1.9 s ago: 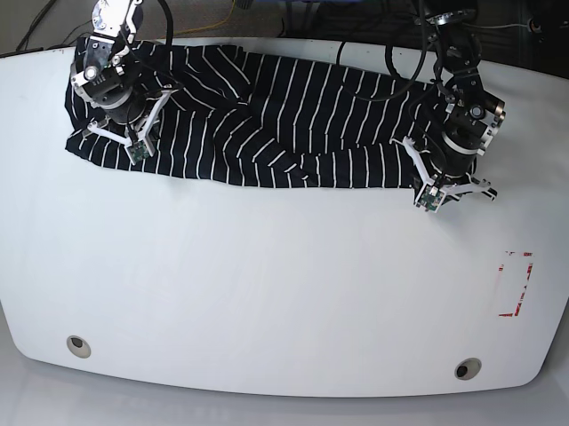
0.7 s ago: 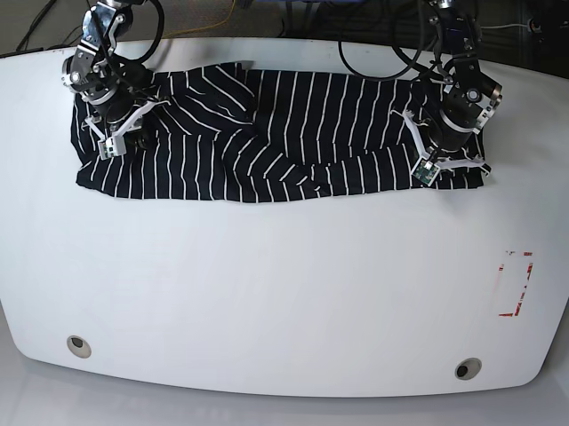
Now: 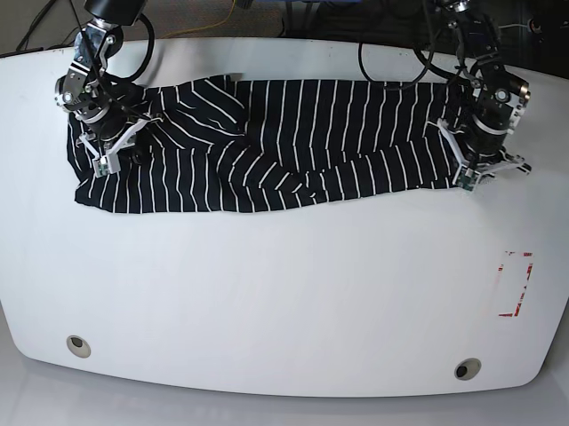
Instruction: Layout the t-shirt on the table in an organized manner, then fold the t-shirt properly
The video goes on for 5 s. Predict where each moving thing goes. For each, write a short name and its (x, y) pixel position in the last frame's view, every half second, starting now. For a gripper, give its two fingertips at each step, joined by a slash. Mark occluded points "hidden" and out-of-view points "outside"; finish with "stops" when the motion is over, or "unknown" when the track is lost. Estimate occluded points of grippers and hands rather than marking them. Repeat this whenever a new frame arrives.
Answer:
robot's left gripper: (461, 188)/(457, 186) (518, 187)/(487, 180) (494, 166)/(464, 161) (488, 158)/(460, 153) (485, 158)/(462, 154) (476, 164)/(471, 163) (478, 172)/(476, 171) (502, 166)/(500, 165) (513, 150)/(511, 149) (520, 144)/(517, 143) (554, 185)/(523, 177)

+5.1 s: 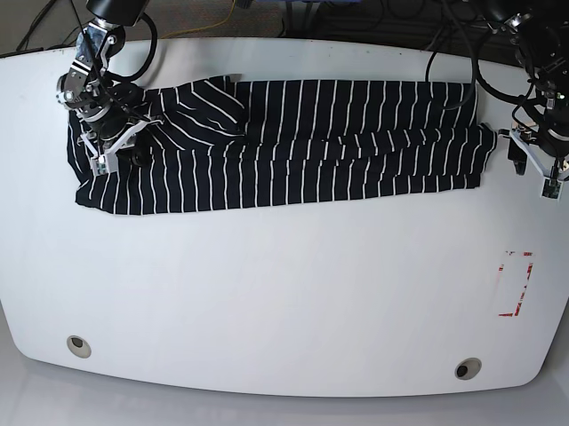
navy white-striped t-shirt: (272, 143) (272, 143) (272, 143) (272, 143) (272, 143) (270, 144) (269, 144) (267, 144) (266, 147) (257, 150) (236, 150)
robot's left gripper: (553, 184)/(519, 176) (511, 160)/(477, 154) (506, 156)/(459, 149) (518, 145)/(472, 142) (500, 133)/(457, 131) (475, 145)/(433, 139) (463, 148)/(427, 141) (447, 143)/(438, 141) (449, 160)/(444, 159) (418, 165)/(414, 163) (336, 162)/(332, 159)

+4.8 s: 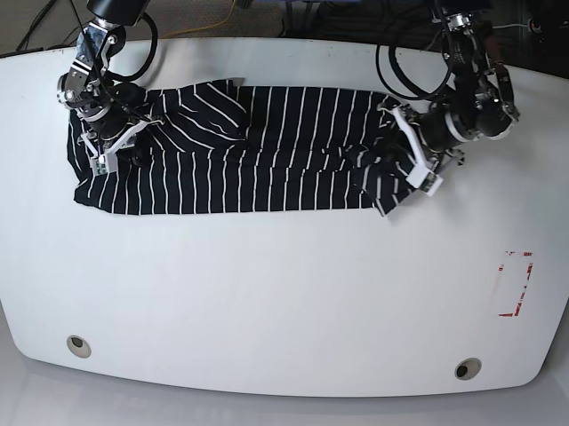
navy white-striped t-shirt: (245, 150) (221, 151) (210, 151) (208, 151) (206, 152) stops
robot's left gripper: (375, 162)/(371, 159) (299, 163)/(295, 160) (284, 160)/(280, 157) (267, 172)/(263, 168) (253, 166)/(250, 163) (251, 172)/(248, 168) (236, 173)/(228, 161) (224, 190)/(208, 157) (221, 229)/(205, 193) (280, 236)/(274, 219) (296, 201)/(295, 199)

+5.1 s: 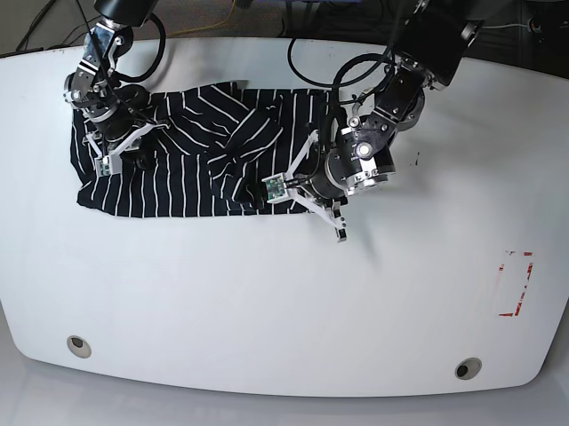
navy white-striped t-shirt: (202, 152) (202, 152) (202, 152) (202, 152) (202, 152) (202, 152) (202, 152) (202, 151) (203, 148) (205, 144) (208, 142)
robot's left gripper: (296, 199)/(295, 197) (277, 183)/(276, 181) (238, 166)/(238, 163) (217, 180)/(217, 178) (203, 203)/(202, 200) (277, 201)/(276, 199) (297, 195)/(295, 193) (295, 171)/(294, 169) (299, 160)/(297, 158) (304, 158)/(303, 156) (307, 158)/(306, 156)
robot's right gripper: (149, 157)/(148, 158) (149, 157)/(148, 157) (149, 157)/(148, 157) (149, 157)/(148, 157) (149, 157)/(148, 158) (149, 157)/(148, 158) (149, 157)/(148, 158) (150, 157)/(148, 158) (149, 158)/(148, 158) (116, 156)/(91, 158) (72, 168)/(36, 161)

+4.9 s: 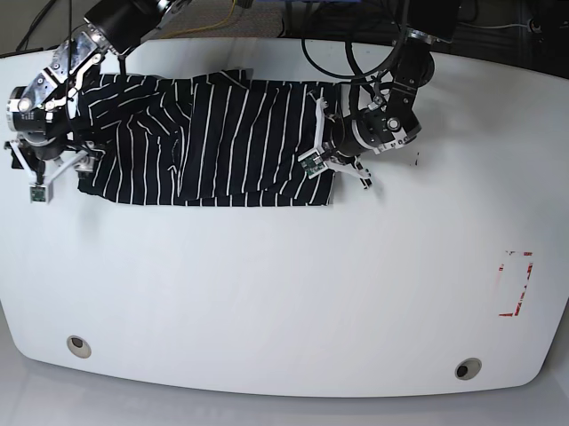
navy white-striped t-shirt: (207, 142) (209, 141) (211, 142) (213, 142) (214, 142) (215, 140) (219, 142) (226, 150) (242, 154) (263, 154) (272, 154)
robot's right gripper: (81, 175)/(45, 171) (75, 161)/(45, 150) (86, 158)/(65, 146) (103, 161)/(84, 150) (128, 163)/(109, 154) (125, 148)/(122, 146) (124, 149)/(122, 149) (134, 172)/(131, 172) (194, 189)/(192, 190) (248, 190)/(246, 191) (276, 181)/(274, 182)

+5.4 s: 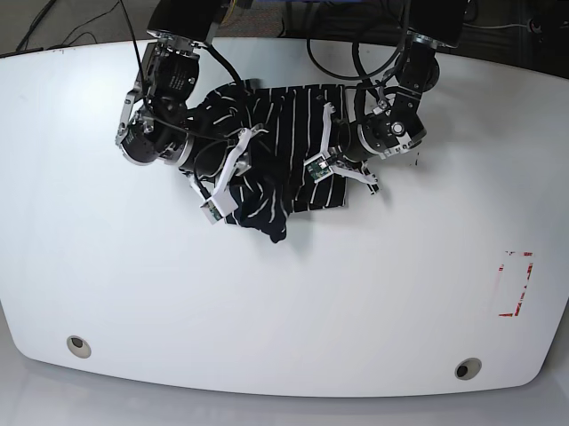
navy white-striped t-shirt: (274, 153) (274, 151) (276, 152) (277, 152) (276, 152) (276, 152) (279, 152) (291, 155) (301, 158) (308, 164) (312, 168)
robot's left gripper: (314, 163)/(313, 161) (316, 167)/(315, 165) (318, 170)/(317, 168) (316, 171)/(315, 169) (316, 171)/(315, 169) (316, 170)/(315, 168) (316, 171)/(315, 169) (320, 183)/(319, 181) (324, 210)/(322, 208) (372, 271)/(370, 269) (404, 278)/(401, 276)
robot's right gripper: (282, 175)/(273, 181) (311, 158)/(288, 175) (243, 191)/(218, 209) (220, 182)/(195, 198) (173, 202)/(145, 216) (174, 159)/(146, 173) (207, 157)/(179, 171) (254, 153)/(228, 170) (293, 143)/(268, 162) (309, 145)/(283, 166) (337, 171)/(312, 192)

